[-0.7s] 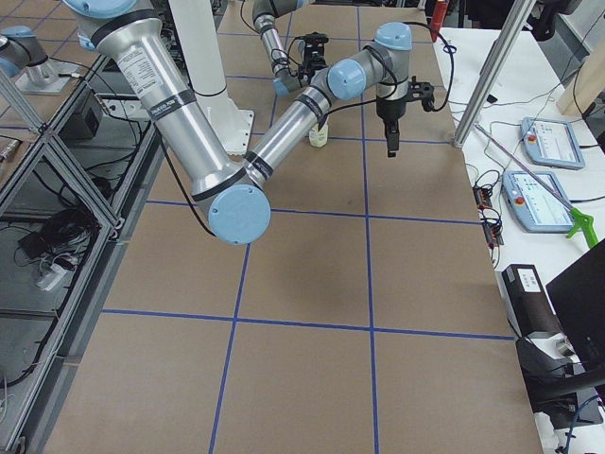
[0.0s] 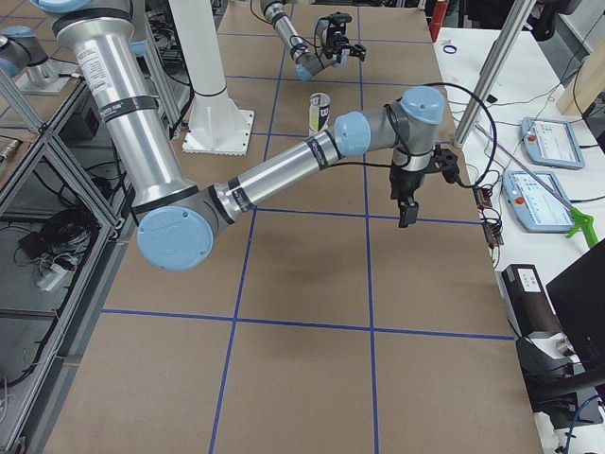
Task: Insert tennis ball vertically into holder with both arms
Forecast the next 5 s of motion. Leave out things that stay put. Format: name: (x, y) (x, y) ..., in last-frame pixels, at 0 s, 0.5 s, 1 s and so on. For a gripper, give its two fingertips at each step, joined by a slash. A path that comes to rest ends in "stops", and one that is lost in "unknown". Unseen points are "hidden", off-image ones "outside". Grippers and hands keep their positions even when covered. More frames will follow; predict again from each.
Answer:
robot's left gripper: (368, 55)/(348, 58) (391, 24)/(378, 31) (399, 10)/(392, 19) (397, 8)/(391, 18) (391, 4)/(385, 14) outside/(377, 10) outside outside outside outside outside
robot's right gripper: (393, 213)/(401, 240) (390, 251)/(399, 282) (391, 255)/(400, 287) (389, 259)/(397, 290) (386, 262)/(394, 294) (383, 266)/(390, 298) (382, 266)/(389, 298) (380, 272)/(388, 304) (378, 282)/(385, 314) (375, 284)/(382, 317) (366, 295)/(370, 328)

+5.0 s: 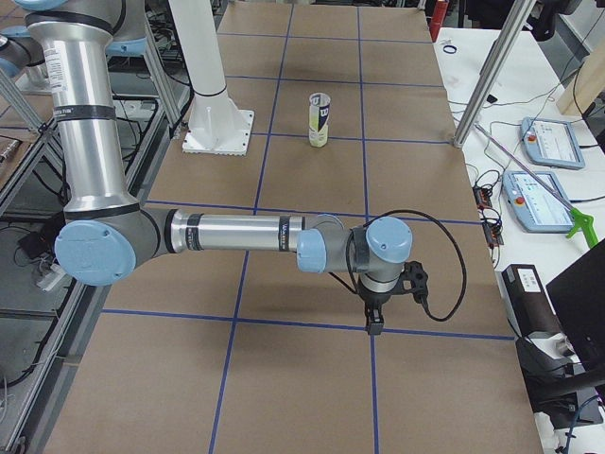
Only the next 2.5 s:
robot's right gripper: (365, 295)/(369, 328) (352, 303)/(354, 337) (347, 307)/(349, 341) stops

